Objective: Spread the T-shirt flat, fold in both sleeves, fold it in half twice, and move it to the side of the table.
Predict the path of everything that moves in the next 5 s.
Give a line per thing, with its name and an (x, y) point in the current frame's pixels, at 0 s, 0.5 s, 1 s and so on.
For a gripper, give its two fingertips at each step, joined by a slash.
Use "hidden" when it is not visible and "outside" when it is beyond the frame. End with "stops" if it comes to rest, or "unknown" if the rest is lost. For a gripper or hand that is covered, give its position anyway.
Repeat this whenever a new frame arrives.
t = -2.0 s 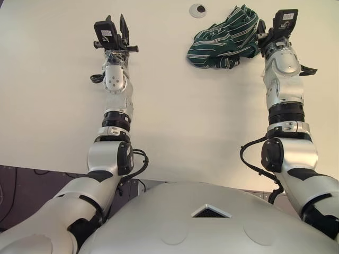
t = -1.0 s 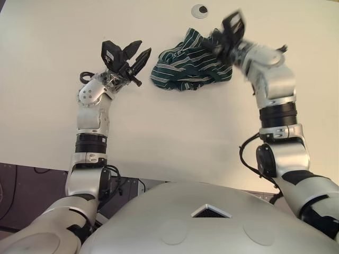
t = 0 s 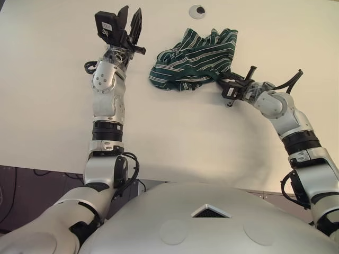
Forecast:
green striped T-shirt: (193, 60) (195, 54) (197, 47) (198, 41) (197, 39) (194, 28) (200, 20) (196, 41) (192, 61) (185, 106) (185, 107)
left gripper: (128, 5)/(140, 7) (144, 26)/(155, 31) (161, 47)/(170, 55) (177, 68)/(184, 79) (175, 53)/(177, 55) (148, 0)/(151, 0) outside outside (148, 79)/(148, 83) (144, 151)/(139, 156) (157, 113)/(150, 120)
right gripper: (217, 80)/(221, 73) outside outside outside outside outside outside outside (239, 105)/(240, 102) (228, 139)/(229, 132) (222, 94)/(226, 83)

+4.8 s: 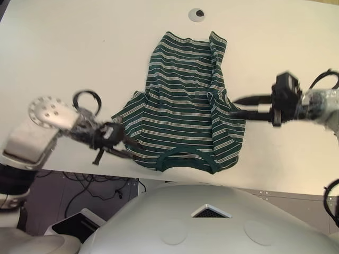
green striped T-shirt: (185, 107) (185, 107) (187, 101) (189, 97) (189, 100) (199, 106) (199, 106) (198, 106) (200, 106) (202, 106) (204, 106)
left gripper: (145, 148)/(135, 158) (174, 59)/(173, 63) (152, 53)/(155, 60) (130, 56)/(135, 64) (108, 90)/(112, 96) (106, 103)/(110, 108) (122, 114)/(124, 118) (121, 114)/(122, 117) (135, 109)/(138, 113) (156, 102)/(160, 108) (167, 96)/(172, 103)
right gripper: (229, 114)/(232, 102) (213, 65)/(218, 55) (228, 85)/(233, 74) (243, 104)/(249, 92) (259, 120)/(264, 110) (264, 129)/(269, 120) (263, 111)/(270, 102) (260, 111)/(268, 103) (263, 119)/(269, 113) (268, 130)/(271, 125) (269, 135)/(271, 132)

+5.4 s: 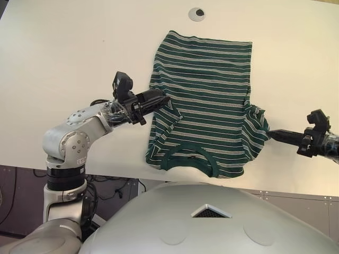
green striped T-shirt: (203, 106) (199, 104) (199, 104) (199, 104) (197, 112) (196, 98) (196, 73) (195, 72) (188, 70) (187, 75) (187, 79)
left gripper: (164, 92)/(171, 98) (164, 86)/(169, 94) (147, 125)/(149, 142) (151, 147)/(148, 163) (158, 162)/(155, 170) (156, 114)/(156, 118) (160, 48)/(160, 54) (170, 69)/(169, 85) (129, 22)/(132, 38) (141, 65)/(142, 77) (153, 107)/(153, 115)
right gripper: (266, 134)/(268, 132) (231, 124)/(233, 121) (239, 149)/(243, 140) (233, 164)/(236, 154) (232, 172)/(233, 166) (239, 123)/(240, 119) (237, 61)/(240, 55) (216, 79)/(220, 67) (211, 63)/(218, 52) (214, 88)/(219, 80) (217, 113)/(220, 107)

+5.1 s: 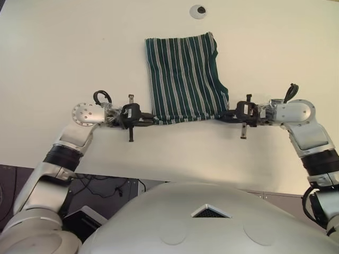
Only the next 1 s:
green striped T-shirt: (186, 80) (182, 87) (185, 81)
left gripper: (155, 116)/(155, 123) (147, 69)/(148, 74) (110, 16)/(122, 18)
right gripper: (218, 119)/(220, 113) (211, 78)/(213, 74) (191, 83)/(195, 67)

